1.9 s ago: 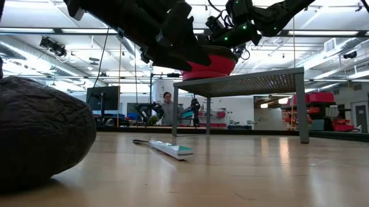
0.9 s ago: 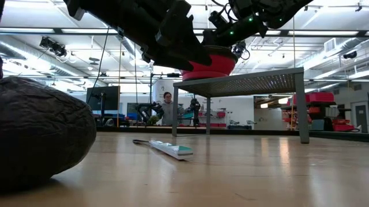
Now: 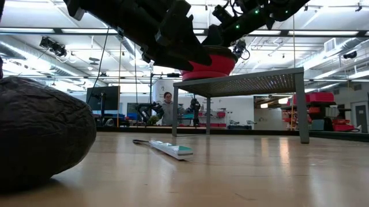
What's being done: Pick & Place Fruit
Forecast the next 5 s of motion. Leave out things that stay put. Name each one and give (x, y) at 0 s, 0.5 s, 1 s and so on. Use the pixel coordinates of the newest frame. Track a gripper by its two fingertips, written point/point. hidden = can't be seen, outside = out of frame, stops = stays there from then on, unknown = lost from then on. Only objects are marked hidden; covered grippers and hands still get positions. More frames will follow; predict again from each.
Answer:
robot's left gripper: (193, 69)/(211, 62) (193, 69)/(211, 62) (193, 69)/(211, 62) (193, 69)/(211, 62) (193, 69)/(211, 62) (193, 69)/(211, 63) (195, 70)/(212, 62) (162, 69)/(169, 57) (63, 79)/(67, 64) outside outside
robot's right gripper: (197, 49)/(203, 49) (196, 46)/(204, 47) (204, 44)/(214, 43) (201, 46)/(210, 46) (200, 51)/(210, 50) (200, 32)/(210, 33) (222, 34)/(223, 40) (243, 38)/(236, 44) (252, 52)/(238, 56) (258, 70)/(242, 71) (256, 65)/(240, 66)

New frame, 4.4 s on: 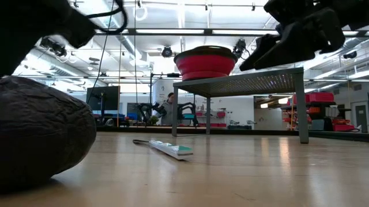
dark avocado: hidden hidden hidden hidden hidden (130, 57) (196, 16) (196, 32) (201, 35) (207, 42) (210, 45)
robot's left gripper: outside outside outside outside outside (136, 68)/(148, 58) (198, 26)/(211, 18) (197, 40)/(209, 33) (203, 46)/(215, 37) (206, 52)/(220, 43) (205, 52)/(222, 42)
robot's right gripper: (256, 66)/(241, 67) (256, 65)/(240, 66) (257, 66)/(240, 67) (257, 66)/(240, 67) (257, 66)/(241, 67) (258, 70)/(242, 70) (258, 55)/(245, 57) (260, 54)/(247, 57) (260, 54)/(247, 57) (262, 57)/(248, 59) (262, 57)/(248, 59)

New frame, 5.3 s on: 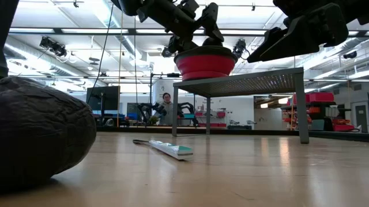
dark avocado: (28, 132) (28, 132) (28, 132) (28, 132) (28, 132) (28, 132) (33, 131) (48, 132) (57, 132) (92, 104) (180, 25)
robot's left gripper: (204, 51)/(223, 40) (202, 32)/(221, 20) (203, 13)/outside (175, 12)/outside (120, 91)/(70, 6) (80, 120)/outside (75, 154)/outside (69, 157)/outside (81, 155)/(0, 165) (81, 145)/(42, 146) (182, 46)/(183, 31)

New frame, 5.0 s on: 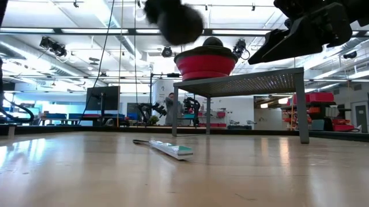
dark avocado: (180, 25) (188, 26) (193, 35) (191, 43) (191, 45) stops
robot's left gripper: (182, 46)/(183, 31) (185, 24)/(196, 25) (192, 43)/(202, 43) (189, 43)/(200, 44) (185, 42)/(199, 45) (186, 30)/(200, 33) (166, 25)/(180, 28) (171, 35)/(183, 39) (174, 37)/(185, 40) (171, 33)/(181, 38) (165, 26)/(176, 26)
robot's right gripper: (264, 58)/(249, 61) (264, 58)/(249, 61) (266, 62)/(250, 64) (266, 62)/(250, 64) (266, 62)/(250, 64) (265, 62)/(250, 63) (266, 62)/(251, 64) (265, 61)/(250, 63) (265, 61)/(250, 63) (265, 61)/(250, 63) (273, 53)/(253, 61)

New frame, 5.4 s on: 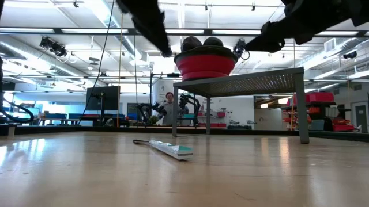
knife with white and green handle: (164, 149) (164, 149) (164, 149) (167, 149) (179, 148) (185, 147) (189, 145) stops
robot's left gripper: (169, 53)/(168, 44) (147, 116)/(140, 120) (151, 129)/(137, 135) (154, 134)/(139, 142) (160, 143)/(151, 149) (158, 145)/(155, 148) (159, 142)/(161, 143) (169, 136)/(171, 135) (190, 86)/(190, 83) (191, 65)/(190, 61) (174, 56)/(173, 51)
robot's right gripper: (264, 35)/(246, 47) (245, 39)/(231, 50) (235, 21)/(224, 39) (236, 21)/(229, 38) (239, 24)/(231, 41) (238, 25)/(232, 42) (238, 24)/(231, 41) (239, 23)/(231, 41) (229, 31)/(226, 45) (220, 43)/(222, 52) (198, 83)/(207, 84)

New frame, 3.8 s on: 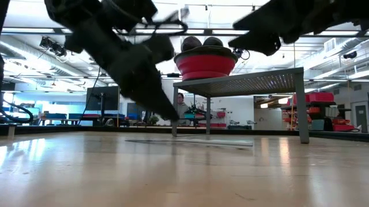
knife with white and green handle: (190, 143) (190, 143) (190, 143) (190, 143) (190, 143) (190, 143) (191, 143) (191, 143) (190, 143) (194, 130) (228, 90)
robot's left gripper: (176, 122)/(177, 121) (199, 62)/(198, 58) (176, 53)/(174, 47) (174, 61)/(174, 57) (173, 64)/(174, 62) (171, 69)/(173, 67) (171, 71)/(172, 68) stops
robot's right gripper: (235, 24)/(229, 42) (225, 43)/(224, 50) (205, 66)/(212, 71) (192, 103)/(202, 102) (194, 126)/(204, 121) (198, 137)/(205, 132) (206, 144)/(210, 140) (211, 147)/(213, 144) (216, 150)/(216, 149) (216, 128)/(216, 127) (244, 97)/(244, 96)

